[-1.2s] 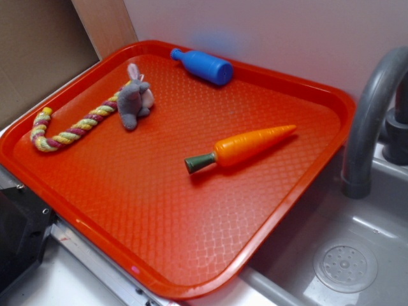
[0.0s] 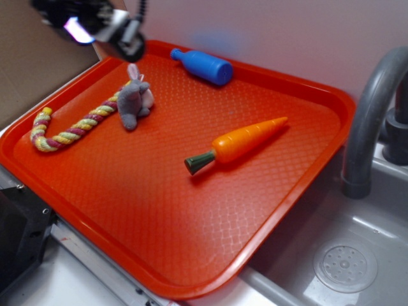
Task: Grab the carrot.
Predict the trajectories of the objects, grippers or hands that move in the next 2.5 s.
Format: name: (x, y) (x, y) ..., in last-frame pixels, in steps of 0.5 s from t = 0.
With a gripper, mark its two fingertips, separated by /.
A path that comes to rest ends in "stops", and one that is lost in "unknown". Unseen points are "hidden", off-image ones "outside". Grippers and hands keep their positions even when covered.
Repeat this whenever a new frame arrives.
orange toy carrot: (237, 143) (237, 143) (240, 147) (243, 149) (204, 120) (120, 51)
robot's right gripper: (98, 34)/(136, 44) (179, 85)/(219, 98) (222, 123)/(261, 141) (244, 141)/(273, 157) (213, 124)/(237, 138) (121, 41)/(144, 46)

